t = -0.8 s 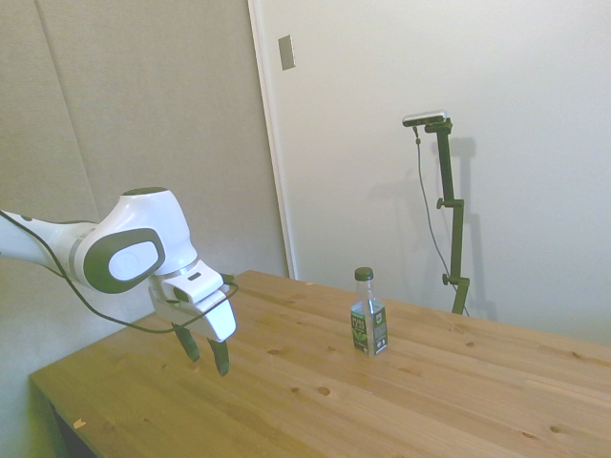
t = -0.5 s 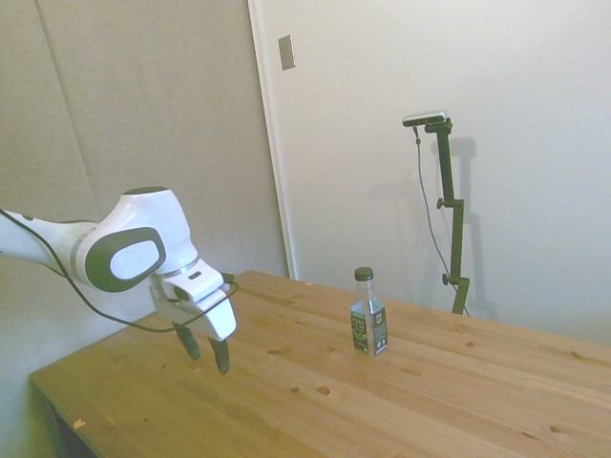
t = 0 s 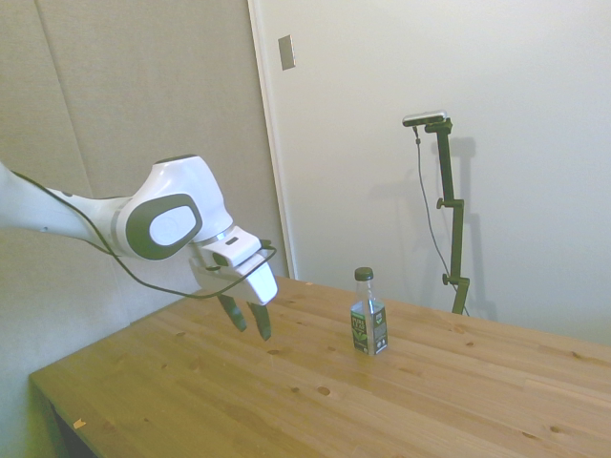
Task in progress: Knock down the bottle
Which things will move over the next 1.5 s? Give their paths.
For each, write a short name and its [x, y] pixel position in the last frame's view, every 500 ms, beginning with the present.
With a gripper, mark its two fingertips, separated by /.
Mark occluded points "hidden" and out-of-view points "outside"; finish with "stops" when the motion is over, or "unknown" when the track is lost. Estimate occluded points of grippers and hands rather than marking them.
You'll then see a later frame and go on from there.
robot gripper: [243, 330]/[266, 340] [308, 318]/[321, 323] [345, 308]/[347, 308] [362, 286]/[365, 285]

